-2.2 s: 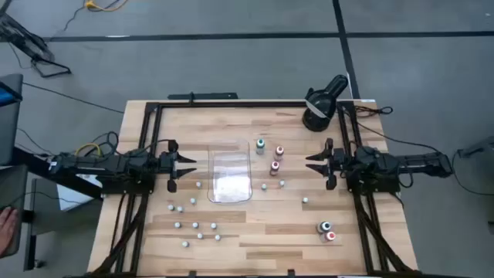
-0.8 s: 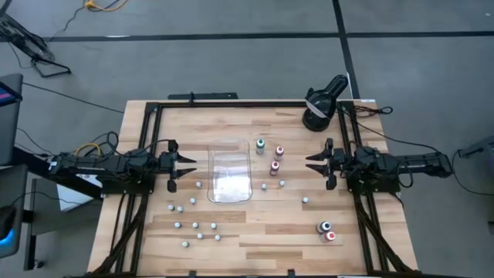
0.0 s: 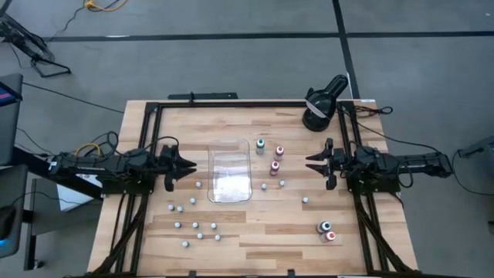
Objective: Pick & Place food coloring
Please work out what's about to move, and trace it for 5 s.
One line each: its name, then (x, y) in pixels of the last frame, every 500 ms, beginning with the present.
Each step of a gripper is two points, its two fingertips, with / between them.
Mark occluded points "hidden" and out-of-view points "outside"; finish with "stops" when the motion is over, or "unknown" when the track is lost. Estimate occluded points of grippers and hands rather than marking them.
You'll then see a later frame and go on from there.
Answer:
small white-capped food coloring bottle: (199, 185) (199, 185) (199, 185) hidden hidden hidden hidden hidden hidden (198, 170) (216, 159)
robot's left gripper: (197, 166)/(196, 170) (199, 171)/(198, 177) (194, 183)/(193, 190) (197, 181)/(196, 188) (201, 181)/(198, 188) (201, 183)/(198, 189) (201, 186)/(199, 191) (200, 187)/(199, 189) (195, 182)/(195, 184) (195, 166)/(196, 168) (216, 156)/(217, 158)

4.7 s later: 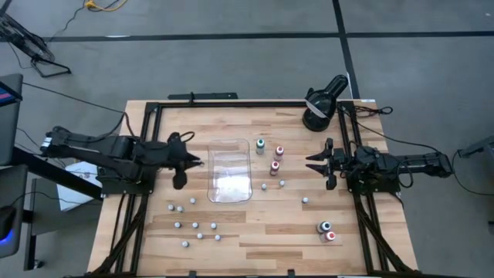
small white-capped food coloring bottle: (201, 164) (225, 156) hidden hidden hidden hidden hidden hidden hidden hidden (222, 165)
robot's left gripper: (201, 159)/(202, 161) (226, 151)/(227, 153) (238, 153)/(239, 155) (229, 158)/(230, 160) (227, 159)/(228, 161) (227, 158)/(228, 160) (227, 157)/(229, 161) (228, 160)/(230, 164) (233, 157)/(235, 162) (231, 160)/(232, 165) (209, 183)/(207, 188)

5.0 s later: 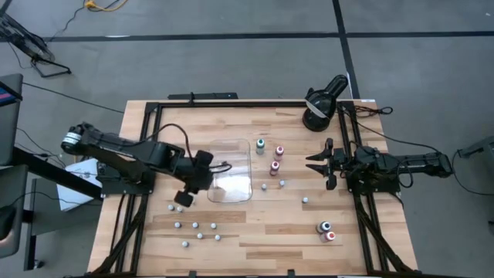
small white-capped food coloring bottle: (193, 202) hidden hidden hidden hidden hidden hidden hidden (212, 154) (225, 151) hidden
robot's left gripper: (209, 183)/(207, 188) (194, 199)/(191, 205) (192, 199)/(190, 205) (193, 198)/(191, 203) (197, 200)/(194, 205) (196, 204)/(195, 205) (192, 201)/(191, 203) (206, 182)/(205, 185) (214, 150)/(214, 153) (232, 146)/(233, 149) (244, 151)/(245, 154)

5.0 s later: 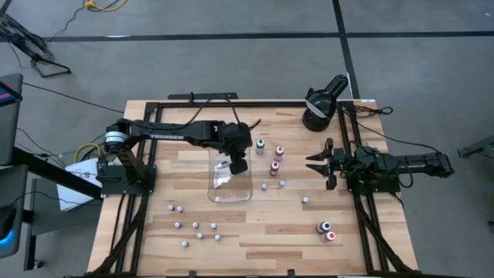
robot's left gripper: (244, 151)/(245, 154) (241, 165)/(241, 168) (239, 167)/(239, 170) (241, 170)/(241, 173) (239, 175)/(238, 178) (240, 176)/(239, 179) (241, 175)/(239, 179) (241, 174)/(239, 179) (230, 170)/(229, 176) (226, 159)/(227, 164) (225, 161)/(226, 167)

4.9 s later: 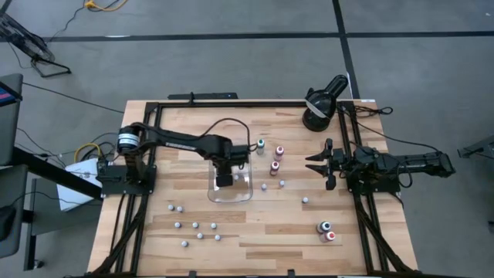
robot's left gripper: (225, 163)/(226, 169) (221, 161)/(222, 167) (223, 163)/(224, 169) (225, 166)/(226, 171) (226, 169)/(226, 171) (226, 170)/(226, 170) (227, 171)/(227, 174) (233, 165)/(232, 169) (246, 159)/(243, 163) (242, 161)/(235, 166) (240, 162)/(233, 167)

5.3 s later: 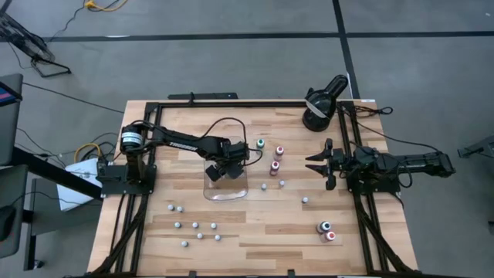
robot's left gripper: (236, 163)/(229, 168) (233, 164)/(230, 168) (232, 164)/(231, 167) (233, 157)/(231, 165) (229, 156)/(229, 164) (227, 158)/(229, 166) (228, 155)/(231, 162) (228, 159)/(233, 166) (222, 171)/(217, 180) (182, 201)/(174, 207) (180, 206)/(176, 215)

